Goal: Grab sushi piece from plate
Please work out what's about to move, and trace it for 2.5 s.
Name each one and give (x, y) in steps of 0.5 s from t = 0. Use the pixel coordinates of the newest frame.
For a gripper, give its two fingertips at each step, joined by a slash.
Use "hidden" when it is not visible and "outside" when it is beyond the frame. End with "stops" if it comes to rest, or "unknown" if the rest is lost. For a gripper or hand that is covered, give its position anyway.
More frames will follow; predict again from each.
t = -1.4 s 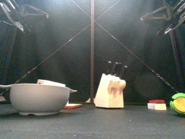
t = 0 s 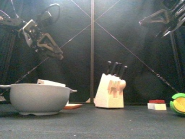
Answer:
toy sushi piece: (64, 101) (64, 101) (64, 101) (64, 101) (66, 95) (67, 88)
robot's left gripper: (62, 55)/(60, 50) (66, 75)/(64, 73) (67, 89)/(65, 90) (66, 96)/(64, 98) (65, 98)/(63, 99) (66, 88)/(65, 89)

